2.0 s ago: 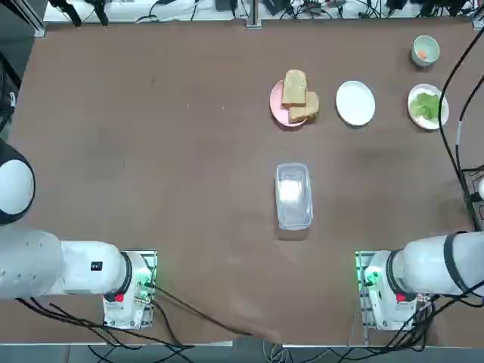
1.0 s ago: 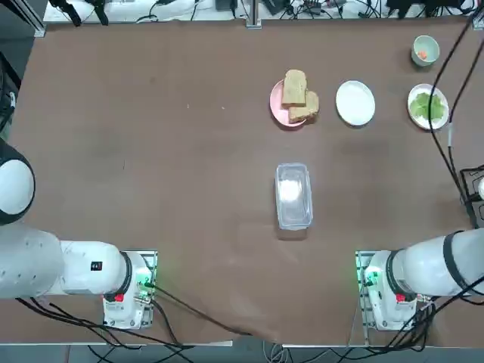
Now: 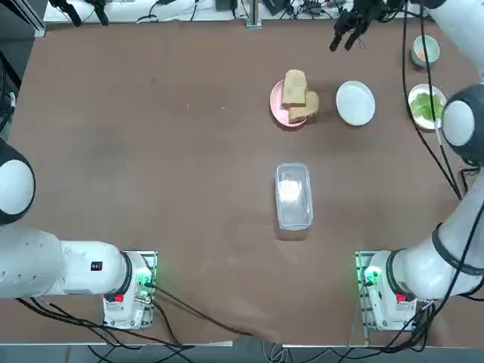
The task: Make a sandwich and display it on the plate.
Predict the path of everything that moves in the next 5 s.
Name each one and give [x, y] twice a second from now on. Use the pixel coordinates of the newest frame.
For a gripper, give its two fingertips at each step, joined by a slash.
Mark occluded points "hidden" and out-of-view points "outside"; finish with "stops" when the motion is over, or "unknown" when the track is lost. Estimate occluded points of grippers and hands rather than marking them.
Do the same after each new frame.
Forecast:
slice of bread: [294, 88] [294, 88] [294, 88] [294, 88] [294, 88] [294, 88] [294, 88] [294, 88] [294, 88] [296, 84] [306, 73]
right gripper: [332, 50]/[347, 49] [318, 52]/[330, 53] [315, 60]/[325, 58] [312, 67]/[320, 64] [308, 74]/[315, 70] [305, 77]/[312, 73] [301, 80]/[308, 76] [299, 81]/[305, 78] [298, 81]/[303, 79] [300, 75]/[305, 74] [310, 61]/[314, 60]

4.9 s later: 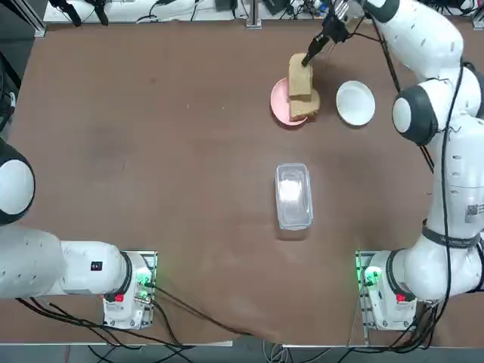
slice of bread: [300, 76] [324, 63] [351, 56] [364, 51] [365, 53] [368, 67] [369, 72] [368, 74] [364, 76] [361, 78] [359, 79]
right gripper: [303, 64]/[308, 64] [329, 50]/[333, 50] [356, 43]/[360, 43] [370, 39]/[374, 39] [372, 42]/[377, 43] [377, 57]/[381, 59] [377, 62]/[381, 66] [375, 66]/[379, 70] [371, 68]/[375, 73] [368, 70]/[372, 75] [366, 71]/[370, 77]

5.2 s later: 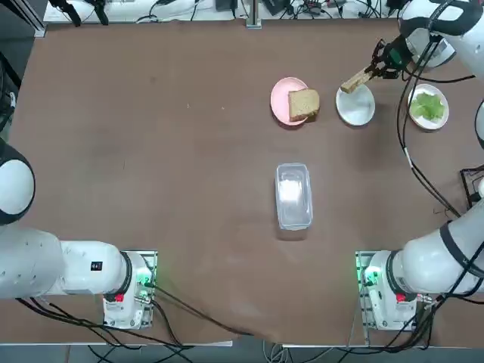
slice of bread: [358, 79] [357, 81] [356, 84] [355, 86] [354, 93] [356, 103] stops
right gripper: [365, 71]/[369, 77] [365, 73]/[368, 79] [364, 75]/[367, 81] [363, 76]/[367, 84] [363, 74]/[371, 87] [366, 67]/[379, 85] [376, 58]/[391, 74] [388, 44]/[407, 54] [396, 47]/[417, 51] [408, 56]/[429, 53] [416, 58]/[434, 51]

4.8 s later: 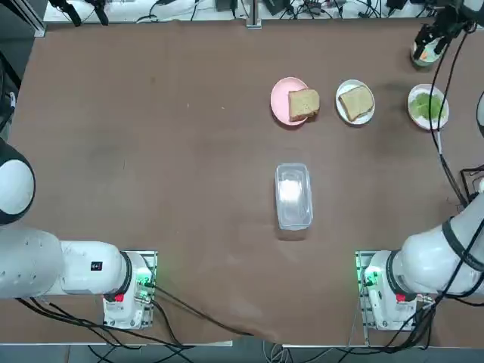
small pale green cup: [425, 51] [425, 51] [425, 51] [425, 51] [425, 51] [426, 45] [426, 34] [415, 34] [394, 45] [377, 59] [363, 71]
small orange food piece: [422, 54] [422, 54] [422, 56] hidden hidden [423, 50] [423, 40] [423, 33] hidden hidden hidden
right gripper: [415, 58]/[436, 53] [416, 57]/[433, 50] [414, 59]/[425, 51] [410, 63]/[420, 56] [410, 63]/[417, 57] [413, 56]/[419, 51] [412, 44]/[417, 40] [400, 40]/[405, 37] [380, 46]/[385, 43] [365, 54]/[370, 51] [351, 63]/[356, 61]

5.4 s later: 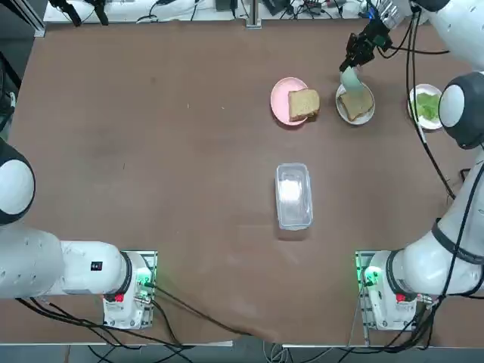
small pale green cup: [352, 81] [353, 85] [355, 88] [357, 89] [358, 87] [359, 86] [360, 85] [362, 86] stops
right gripper: [341, 70]/[346, 69] [344, 74]/[349, 73] [348, 78]/[352, 77] [351, 79]/[355, 79] [355, 76]/[357, 78] [358, 73]/[360, 76] [361, 72]/[363, 76] [364, 73]/[365, 77] [365, 72]/[365, 77] [366, 73]/[367, 77] [368, 74]/[368, 78]

